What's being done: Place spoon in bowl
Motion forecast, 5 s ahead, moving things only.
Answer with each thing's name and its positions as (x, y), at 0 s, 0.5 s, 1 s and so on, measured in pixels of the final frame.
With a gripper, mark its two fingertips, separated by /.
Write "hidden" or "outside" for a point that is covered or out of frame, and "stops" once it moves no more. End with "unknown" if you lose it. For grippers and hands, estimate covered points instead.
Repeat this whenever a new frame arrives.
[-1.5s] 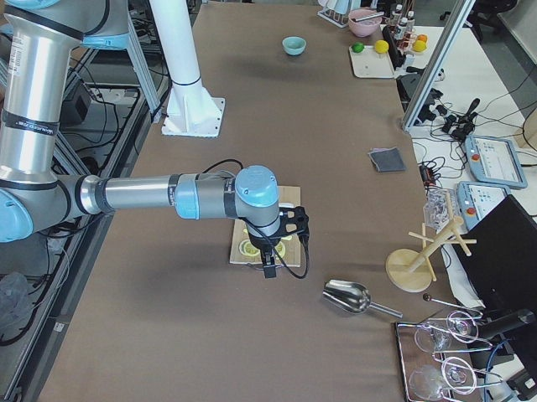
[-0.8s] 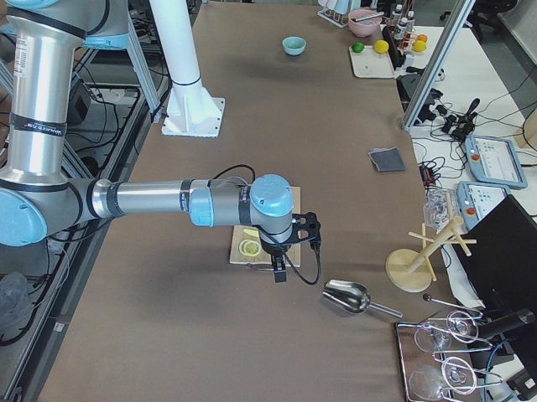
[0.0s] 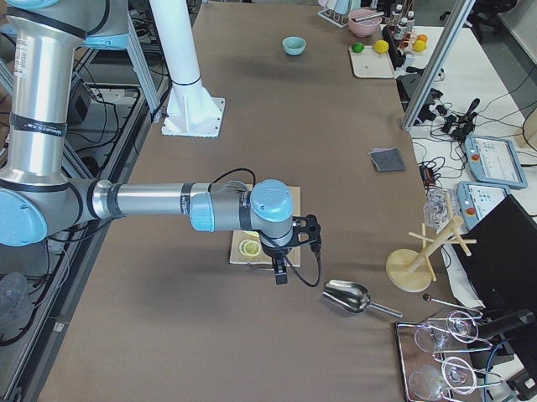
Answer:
light green bowl: (294, 46) (294, 46) (294, 46) (294, 46) (294, 46) (294, 46) (294, 46) (294, 46) (294, 46) (297, 47) (298, 58)
robot's left gripper: outside outside outside outside outside/(296, 2) (297, 16)/(295, 22) (298, 28)/(296, 34) (298, 35)/(297, 40) (296, 41)/(294, 45) (297, 43)/(297, 43) (302, 49)/(302, 50)
robot's right gripper: (277, 248)/(281, 278) (277, 246)/(281, 275) (275, 240)/(279, 270) (275, 238)/(279, 268) (276, 234)/(280, 263) (280, 225)/(284, 252) (279, 223)/(283, 250) (279, 222)/(282, 249) (278, 221)/(282, 247) (283, 214)/(287, 240) (293, 196)/(296, 219)

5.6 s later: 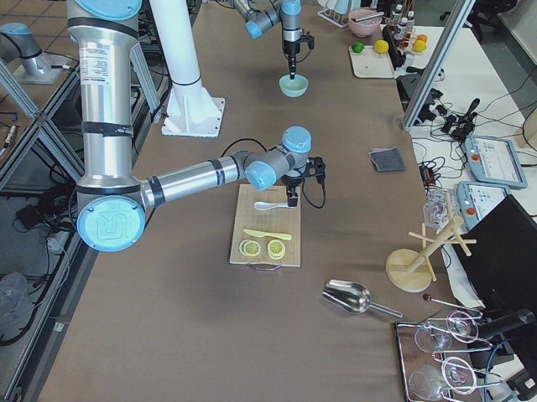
light green bowl: (294, 85) (285, 99) (277, 111) stops
white spoon: (272, 206) (272, 206) (272, 206) (272, 206) (277, 197) (281, 168) (281, 123) (277, 110) (277, 111) (279, 114) (280, 117)
robot's left gripper: (291, 80)/(291, 80) (279, 100)/(279, 100) (274, 105)/(275, 105) (273, 107)/(273, 108) (274, 104)/(274, 108) (286, 78)/(285, 86) (297, 52)/(294, 60) (302, 45)/(299, 52) stops
robot's right gripper: (288, 184)/(291, 205) (282, 187)/(285, 206) (281, 196)/(283, 211) (281, 201)/(282, 208) (283, 201)/(283, 204) (298, 167)/(298, 171) (292, 121)/(292, 124) (283, 106)/(282, 109) (287, 108)/(286, 111) (289, 105)/(287, 115) (292, 106)/(288, 122)

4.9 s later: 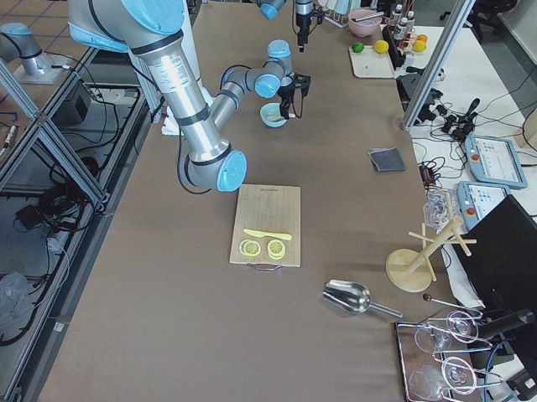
robot's left gripper: (304, 46)/(300, 54) (306, 35)/(301, 43) (306, 11)/(300, 19) outside/(287, 1) outside outside outside outside stops
robot's right gripper: (291, 104)/(287, 119) (294, 125)/(294, 142) (296, 170)/(300, 190) (290, 208)/(297, 232) (285, 239)/(291, 266) (285, 244)/(290, 272) stops

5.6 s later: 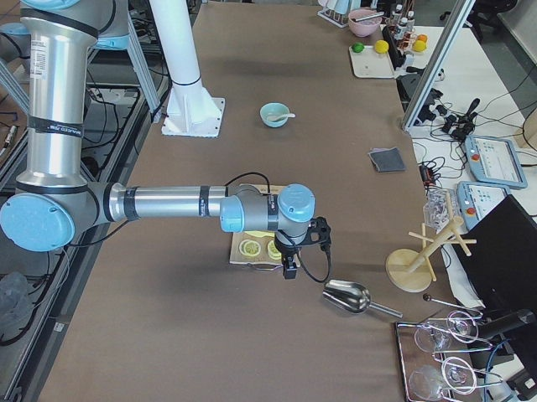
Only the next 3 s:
robot's right gripper: (282, 245)/(287, 273) (283, 245)/(287, 272) (284, 244)/(288, 271) (284, 244)/(288, 271) (285, 240)/(289, 267) (284, 243)/(287, 271) (280, 254)/(282, 283)

